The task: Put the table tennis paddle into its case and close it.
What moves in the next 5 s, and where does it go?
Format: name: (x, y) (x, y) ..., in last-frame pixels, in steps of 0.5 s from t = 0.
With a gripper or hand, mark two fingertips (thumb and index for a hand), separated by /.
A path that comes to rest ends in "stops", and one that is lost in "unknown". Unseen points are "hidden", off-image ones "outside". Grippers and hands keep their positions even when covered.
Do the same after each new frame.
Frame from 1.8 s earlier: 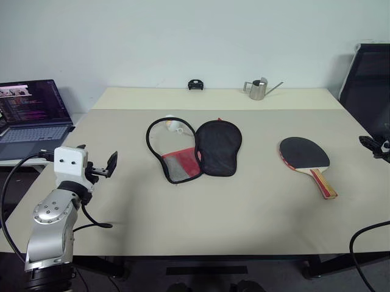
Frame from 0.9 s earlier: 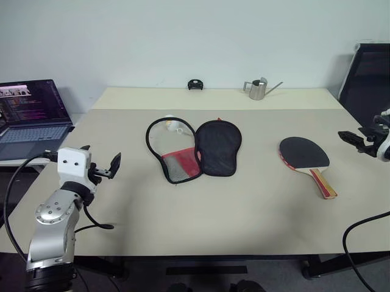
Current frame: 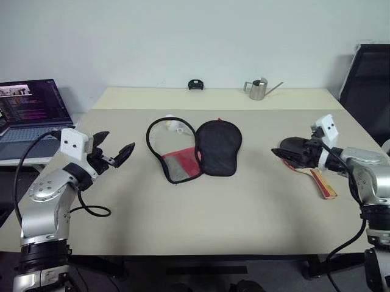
black and red paddle case: (195, 149) (192, 149) (190, 149) (190, 149) (192, 148) (201, 151) (210, 153) stops
white duck zipper charm: (172, 123) (169, 123) (166, 123) (168, 124) (169, 124) (175, 127) (180, 129) (180, 129) (180, 129) (180, 129) hidden
left gripper: (110, 132)/(135, 143) (127, 131)/(148, 145) (144, 131)/(160, 147) (146, 131)/(162, 148) (147, 133)/(162, 150) (148, 133)/(163, 151) (148, 132)/(164, 151) (149, 132)/(164, 151) (170, 132)/(183, 154) (204, 138)/(212, 164) (218, 143)/(225, 170)
right gripper: (271, 150)/(287, 141) (245, 156)/(258, 146) (218, 162)/(229, 151) (220, 162)/(227, 151) (224, 158)/(228, 152) (237, 157)/(239, 152) (246, 156)/(248, 151) (251, 153)/(255, 145) (283, 155)/(295, 146) (308, 167)/(321, 156) (308, 173)/(321, 161)

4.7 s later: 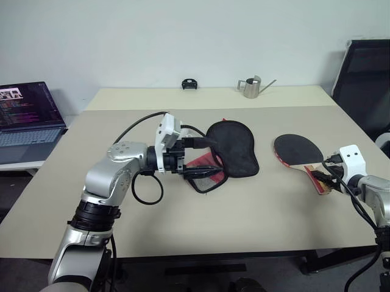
table tennis paddle: (300, 158) (300, 158) (299, 158) (295, 157) (289, 156) (285, 151) (280, 143) (261, 141) (243, 139) (230, 138) (231, 139)
left gripper: (217, 142)/(224, 169) (219, 143)/(226, 170) (220, 143)/(228, 171) (221, 144)/(228, 171) (220, 145)/(226, 171) (206, 144)/(214, 169) (186, 142)/(196, 164) (184, 142)/(194, 164) (182, 141)/(192, 163) (180, 141)/(191, 162) (178, 141)/(190, 161)
right gripper: (311, 172)/(324, 161) (306, 173)/(320, 161) (302, 175)/(315, 161) (297, 174)/(309, 160) (292, 172)/(301, 160) (288, 168)/(296, 156) (283, 161)/(292, 148) (265, 158)/(272, 146) (247, 156)/(253, 144) (233, 154)/(239, 142) (227, 150)/(236, 138)

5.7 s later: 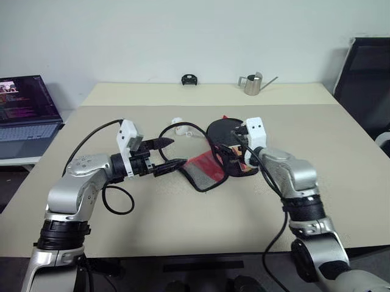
black and red paddle case: (210, 153) (211, 153) (210, 153) (211, 153) (216, 149) (227, 144) (233, 145) (233, 145) (233, 145) (230, 145) (229, 145)
left gripper: (174, 141)/(188, 160) (154, 140)/(171, 153) (133, 142)/(155, 149) (140, 146)/(161, 150) (166, 142)/(185, 147) (195, 130)/(214, 137) (210, 123)/(229, 129) (180, 119)/(198, 129) (159, 119)/(175, 132) stops
right gripper: (219, 145)/(232, 131) (231, 149)/(246, 131) (242, 150)/(256, 130) (246, 150)/(259, 129) (248, 150)/(261, 129) (253, 150)/(267, 130) (259, 146)/(275, 127) (255, 144)/(272, 130) (249, 145)/(263, 135) (241, 150)/(252, 139) (238, 151)/(247, 140)

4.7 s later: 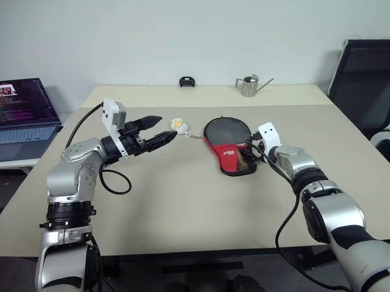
table tennis paddle: (229, 141) (228, 142) (227, 142) (226, 142) (226, 143) (227, 143) (227, 145) (228, 159) (228, 175) (227, 191) (227, 191)
black and red paddle case: (230, 145) (229, 145) (228, 145) (227, 145) (228, 146) (228, 146) (227, 150) (228, 163) (228, 181) (229, 199) (228, 199)
white duck zipper charm: (179, 127) (178, 127) (177, 127) (177, 128) (177, 128) (177, 128) (177, 127) (184, 131) (189, 141) (193, 151) (195, 152)
left gripper: (162, 118)/(177, 132) (162, 118)/(177, 132) (161, 118)/(176, 132) (161, 119)/(176, 134) (159, 123)/(173, 138) (157, 132)/(170, 148) (164, 150)/(174, 169) (171, 169)/(177, 191) (177, 181)/(180, 206) (182, 190)/(182, 218) (182, 190)/(182, 218)
right gripper: (239, 151)/(249, 139) (237, 151)/(246, 141) (236, 151)/(243, 143) (235, 151)/(241, 144) (236, 152)/(240, 147) (236, 153)/(240, 149) (235, 158)/(239, 155) (235, 173)/(238, 170) (236, 190)/(239, 188) (238, 208)/(241, 206) (235, 213)/(238, 206)

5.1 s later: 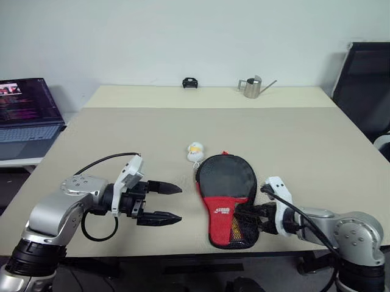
white duck zipper charm: (196, 152) (194, 152) (194, 152) (194, 152) (195, 152) (195, 152) (194, 152) (194, 152) (193, 153) (190, 154) (188, 156)
left gripper: (182, 190)/(182, 218) (184, 187)/(185, 214) (182, 183)/(185, 208) (175, 167)/(182, 189) (159, 151)/(172, 168) (159, 144)/(175, 157) (174, 139)/(191, 148) (186, 145)/(203, 153) (188, 151)/(204, 157) (184, 153)/(199, 159) (180, 155)/(194, 160)
right gripper: (234, 214)/(238, 206) (246, 203)/(266, 197) (239, 199)/(256, 185) (228, 194)/(241, 174) (219, 185)/(231, 164) (206, 185)/(218, 166) (203, 186)/(216, 169) (201, 186)/(214, 169) (200, 185)/(213, 169) (202, 184)/(216, 168) (205, 182)/(219, 168)

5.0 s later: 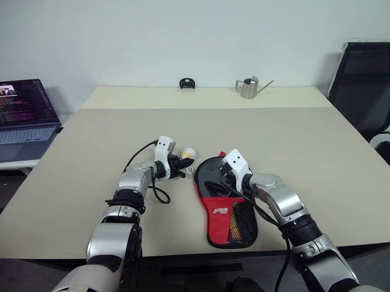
white duck zipper charm: (188, 156) (195, 154) (203, 152) (209, 149) (213, 143) (216, 139) (221, 140) (220, 139) hidden (230, 146) hidden
white VR controller: hidden hidden hidden hidden hidden (17, 122) (21, 134) (49, 116) (55, 124) (46, 143) (34, 146)
left gripper: (180, 155)/(194, 160) (189, 153)/(201, 158) (198, 152)/(207, 157) (205, 148)/(212, 153) (209, 143)/(216, 148) (213, 138)/(220, 143) (218, 140)/(224, 144) (217, 139)/(222, 144) (215, 136)/(221, 141) (226, 147)/(232, 153) (225, 151)/(230, 157)
right gripper: (205, 182)/(219, 168) (203, 185)/(217, 171) (201, 189)/(214, 175) (203, 192)/(216, 178) (212, 193)/(225, 181) (219, 195)/(233, 184) (218, 193)/(232, 182) (219, 193)/(232, 182) (218, 194)/(232, 184) (217, 194)/(230, 184) (216, 194)/(229, 184)
human hand: outside outside outside outside outside (28, 103)/(37, 125) (34, 116)/(39, 135) (57, 96)/(63, 118) (63, 105)/(71, 125) (61, 125)/(72, 141) (50, 127)/(63, 144)

